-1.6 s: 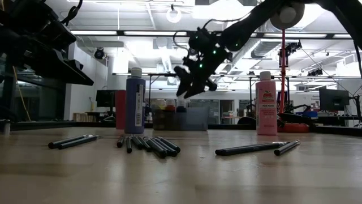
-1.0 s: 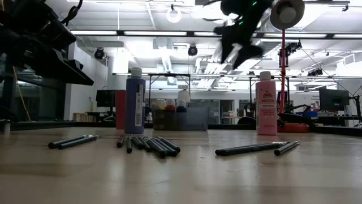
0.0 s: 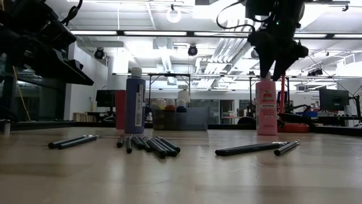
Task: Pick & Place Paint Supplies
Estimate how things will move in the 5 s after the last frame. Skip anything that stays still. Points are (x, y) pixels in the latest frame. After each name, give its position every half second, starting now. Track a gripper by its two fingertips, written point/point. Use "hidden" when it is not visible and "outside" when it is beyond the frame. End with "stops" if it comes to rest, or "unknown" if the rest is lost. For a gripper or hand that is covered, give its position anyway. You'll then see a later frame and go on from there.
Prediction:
pink paint bottle: (266, 104) (266, 104) (259, 95) (223, 67) (197, 75) (197, 106) stops
robot's right gripper: (263, 78)/(274, 81) (259, 78)/(269, 81) (261, 78)/(265, 79) (222, 29)/(226, 33) (196, 55)/(200, 57) (196, 87)/(200, 88) (195, 88)/(200, 89) (194, 87)/(201, 88) (195, 72)/(205, 75) (228, 26)/(235, 35) outside

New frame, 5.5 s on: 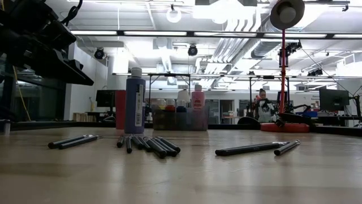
black paint bottle: hidden hidden hidden hidden hidden (289, 34) (224, 49) (209, 72) (203, 90) (201, 104) (201, 106)
robot's right gripper: outside outside outside outside outside outside (233, 22)/(235, 27) (215, 51)/(215, 53) (205, 70)/(206, 71) (206, 84)/(207, 85) (202, 86)/(204, 86)

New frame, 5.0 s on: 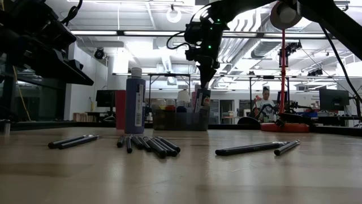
robot's left gripper: (93, 84)/(84, 81) (93, 84)/(84, 81) (93, 84)/(84, 81) (93, 84)/(84, 81) (94, 83)/(85, 81) (96, 74)/(85, 72) (117, 66)/(114, 67) (136, 70)/(135, 73) (138, 74)/(140, 74) (143, 75)/(146, 72) (144, 75)/(145, 73)
robot's right gripper: (202, 86)/(204, 86) (201, 86)/(203, 86) (201, 74)/(204, 74) (207, 39)/(210, 44) (220, 17)/(226, 23) (218, 3)/(225, 9) outside/(225, 4) (221, 0)/(228, 6) (223, 1)/(230, 7) stops

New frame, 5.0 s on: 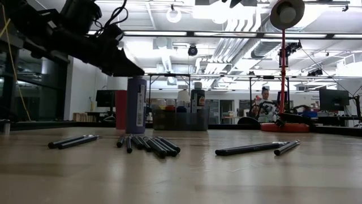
purple paint bottle: (136, 102) (137, 102) (138, 102) (155, 93) (171, 84) (186, 78) (183, 86) (181, 94) (181, 102) stops
robot's left gripper: (144, 75)/(145, 73) (144, 74)/(145, 73) (143, 77)/(144, 75) (148, 65)/(149, 63) (172, 53)/(173, 51) (188, 57)/(189, 56) (185, 66)/(187, 65) (183, 74)/(185, 73) (184, 83)/(187, 82) (181, 85)/(184, 85) (179, 85)/(183, 85)

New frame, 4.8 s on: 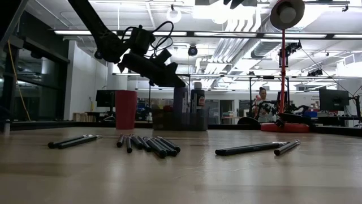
robot's left gripper: (180, 85)/(184, 85) (179, 86)/(183, 86) (179, 88)/(184, 87) (179, 85)/(185, 85) (176, 74)/(182, 73) (149, 52)/(146, 49) (86, 32)/(70, 21) outside outside outside outside
robot's right gripper: (226, 5)/(232, 10) (226, 6)/(232, 10) (226, 6)/(232, 10) (226, 6)/(232, 10) (226, 6)/(232, 10) (227, 10)/(230, 13) (219, 6)/(221, 12) outside/(227, 2) outside outside outside

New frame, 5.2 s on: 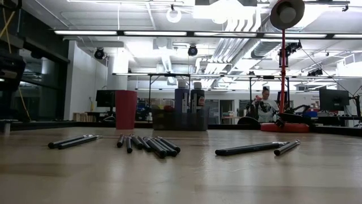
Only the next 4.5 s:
red paint bottle: hidden hidden hidden hidden (88, 34) (111, 27) (126, 24) (132, 25) (143, 27) (154, 28)
robot's left gripper: outside outside outside outside (81, 47)/(54, 32) (135, 23)/(125, 15) (139, 27)/(130, 20) (138, 27)/(129, 20) (138, 27)/(129, 20) (142, 23)/(126, 13)

